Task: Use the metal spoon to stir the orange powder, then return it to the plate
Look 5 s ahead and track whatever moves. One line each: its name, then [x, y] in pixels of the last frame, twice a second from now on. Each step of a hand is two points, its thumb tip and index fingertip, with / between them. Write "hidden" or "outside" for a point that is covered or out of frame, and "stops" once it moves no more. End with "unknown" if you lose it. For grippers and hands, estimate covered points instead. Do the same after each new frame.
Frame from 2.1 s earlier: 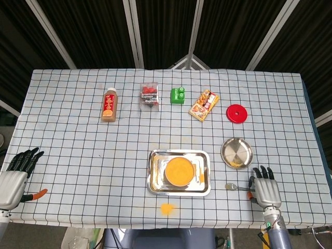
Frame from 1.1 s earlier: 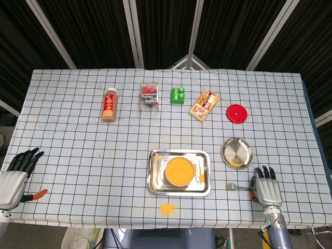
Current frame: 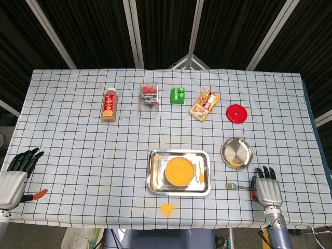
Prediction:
metal spoon: [241, 188] [240, 185] [241, 181] [242, 175] [238, 169] [221, 165] [202, 165] [193, 171] stops
right robot hand: [252, 190]/[252, 187] [251, 189]/[252, 186] [251, 185]/[253, 181] [253, 180]/[254, 177] [249, 175]/[250, 171] [234, 169]/[235, 164] [215, 168]/[214, 162] [204, 173]/[202, 167] [203, 173]/[202, 166] [204, 172]/[203, 163] [206, 175]/[204, 159]

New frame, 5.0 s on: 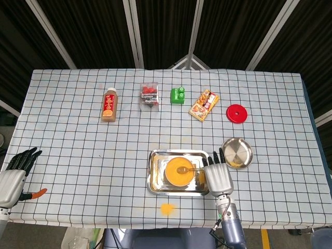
left robot hand: [46, 189]/[41, 151] [45, 189]/[41, 151] [43, 188]/[38, 150] [41, 186]/[36, 149] [42, 186]/[37, 148] stops
right robot hand: [206, 175]/[204, 159] [227, 178]/[223, 156] [281, 179]/[283, 150] [278, 180]/[281, 151] [255, 175]/[254, 151] [226, 170]/[223, 152] [206, 170]/[202, 157] [199, 172]/[195, 160] [197, 172]/[193, 161] stops

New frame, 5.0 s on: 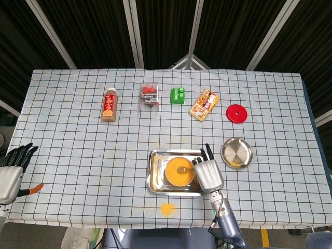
metal spoon: [193, 170] [193, 170] [193, 170] [193, 171] [191, 168] [191, 167] [192, 166] [193, 166] [191, 172] [187, 173] [188, 170]
bowl of orange powder: [179, 172] [179, 172] [179, 172] [179, 172] [179, 172] [179, 172] [179, 172] [179, 172] [178, 173] [175, 177] [175, 177]
right robot hand: [197, 172]/[193, 163] [197, 172]/[195, 163] [198, 172]/[195, 163] [198, 172]/[195, 164] [197, 170]/[194, 163] [196, 170]/[193, 163] [197, 169]/[194, 163] [196, 170]/[194, 164] [194, 175]/[190, 171] [191, 175]/[187, 171] [192, 173]/[188, 168]

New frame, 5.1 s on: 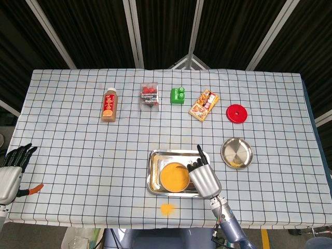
metal spoon: [188, 169] [189, 176] [185, 179] [183, 180] [184, 184] [187, 184] [189, 183] [189, 186] [189, 187] [188, 184] [187, 181]
right robot hand: [192, 172]/[189, 168] [192, 178]/[188, 174] [189, 181]/[185, 176] [187, 182]/[183, 178] [188, 186]/[184, 182] [191, 186]/[188, 182] [193, 185]/[190, 180] [193, 188]/[190, 184] [193, 189]/[190, 185] [193, 186]/[189, 182] [192, 183]/[189, 178]

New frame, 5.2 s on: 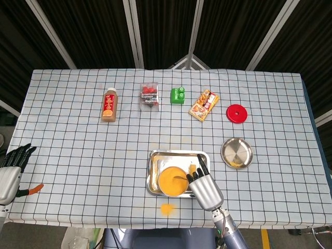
metal spoon: [187, 179] [189, 180] [188, 182] [185, 184] [187, 181] [201, 170] [240, 156] [248, 158] [247, 161] stops
right robot hand: [191, 182]/[188, 177] [193, 182]/[190, 177] [192, 184]/[189, 179] [190, 186]/[186, 181] [193, 183]/[190, 178] [206, 174]/[204, 168] [242, 159]/[243, 154] [251, 162]/[253, 158] [251, 165]/[252, 157] [256, 167]/[259, 147] [263, 166]/[265, 144]

